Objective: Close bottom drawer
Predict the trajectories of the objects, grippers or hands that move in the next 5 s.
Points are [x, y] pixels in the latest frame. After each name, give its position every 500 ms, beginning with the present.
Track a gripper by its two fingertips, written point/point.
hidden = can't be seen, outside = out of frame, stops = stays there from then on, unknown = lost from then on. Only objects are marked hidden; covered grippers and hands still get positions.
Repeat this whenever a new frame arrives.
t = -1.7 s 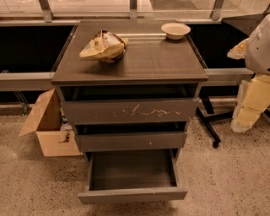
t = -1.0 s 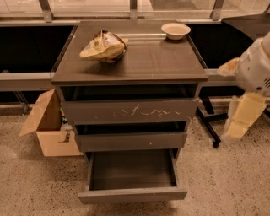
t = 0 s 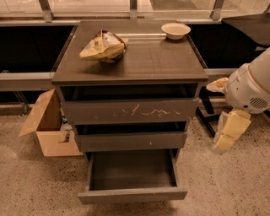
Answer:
robot gripper with yellow fingers: [207, 87]/[216, 152] [188, 105]/[196, 168] [168, 123]/[176, 184] [155, 135]/[163, 194] [148, 148]/[159, 206] [142, 168]/[154, 214] [139, 177]/[151, 214] [137, 182]/[150, 214] [137, 186]/[150, 214] [137, 189]/[150, 214] [139, 195]/[149, 214]

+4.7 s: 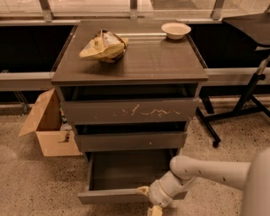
robot gripper with yellow fingers: [137, 190]/[150, 214] [140, 198]/[149, 214] [143, 206]/[148, 214] [146, 212]/[148, 214] [147, 213]/[150, 214] [150, 211]/[152, 214] [155, 206]/[157, 210] [158, 202]/[160, 207] [159, 199]/[162, 203] [160, 196]/[163, 204] [159, 193]/[164, 211]

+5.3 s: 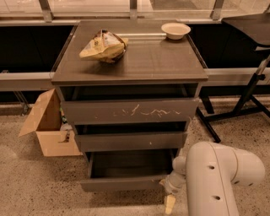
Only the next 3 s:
grey wooden drawer: [132, 167] [132, 166] [132, 164] [132, 164] [132, 161] [132, 157] [132, 153]
robot gripper with yellow fingers: [160, 183]/[168, 213] [161, 183]/[167, 205] [162, 183]/[165, 196] [163, 179]/[165, 185] [164, 173]/[168, 185] [166, 165]/[172, 188] [168, 157]/[176, 188]

